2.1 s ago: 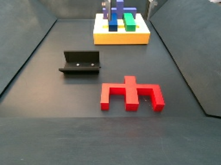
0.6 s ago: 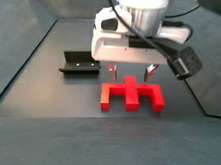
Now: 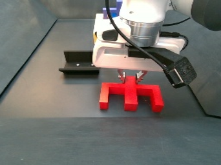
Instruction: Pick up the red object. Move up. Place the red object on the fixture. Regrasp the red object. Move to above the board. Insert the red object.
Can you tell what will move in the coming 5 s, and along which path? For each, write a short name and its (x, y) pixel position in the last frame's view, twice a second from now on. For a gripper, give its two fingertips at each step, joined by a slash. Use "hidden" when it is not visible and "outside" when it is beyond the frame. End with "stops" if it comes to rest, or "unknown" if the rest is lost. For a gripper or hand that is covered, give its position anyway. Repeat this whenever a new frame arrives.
red three-pronged block: (131, 94) (130, 94) (129, 94) (130, 86) (129, 77) (114, 63) (100, 49) (89, 43) (80, 40) (81, 44) (80, 48)
gripper: (122, 84)/(134, 85) (121, 84)/(134, 85) (120, 84)/(133, 85) (120, 83)/(133, 84) (122, 70)/(135, 71) (109, 56)/(122, 57) (96, 41)/(108, 42) (84, 33)/(97, 34) (73, 30)/(86, 31) (72, 33)/(84, 34) (75, 37)/(86, 38)

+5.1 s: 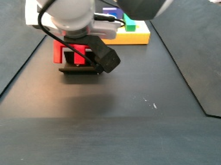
red three-pronged block: (80, 48) (78, 52) (79, 54) (81, 55) stops
gripper: (73, 37)/(85, 38) (70, 42)/(82, 42) (74, 43)/(85, 43) (67, 42)/(92, 44) (63, 40)/(89, 41) (62, 37)/(88, 37) (63, 38)/(89, 38) (65, 36)/(91, 38) (64, 37)/(90, 39) (70, 44)/(95, 46) (70, 46)/(95, 47)

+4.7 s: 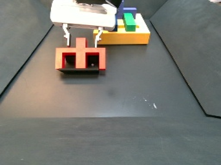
red three-pronged block: (81, 55) (81, 55) (81, 55) (81, 55) (81, 55) (82, 55) (81, 54) (80, 54) (77, 35) hidden hidden
gripper: (69, 46)/(94, 48) (71, 46)/(96, 47) (69, 45)/(94, 46) (70, 47)/(95, 48) (70, 47)/(95, 48) (77, 47)/(88, 48) (76, 47)/(87, 47) (76, 47)/(87, 47) (73, 37)/(85, 37) outside outside

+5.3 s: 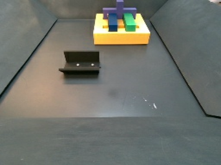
red three-pronged block: hidden hidden hidden (121, 0) (120, 4) (121, 8) (122, 13) (123, 14) stops
gripper: outside outside outside outside (113, 0)/outside (116, 1)/(125, 1) (117, 5)/(127, 6) (118, 9)/(127, 9) stops

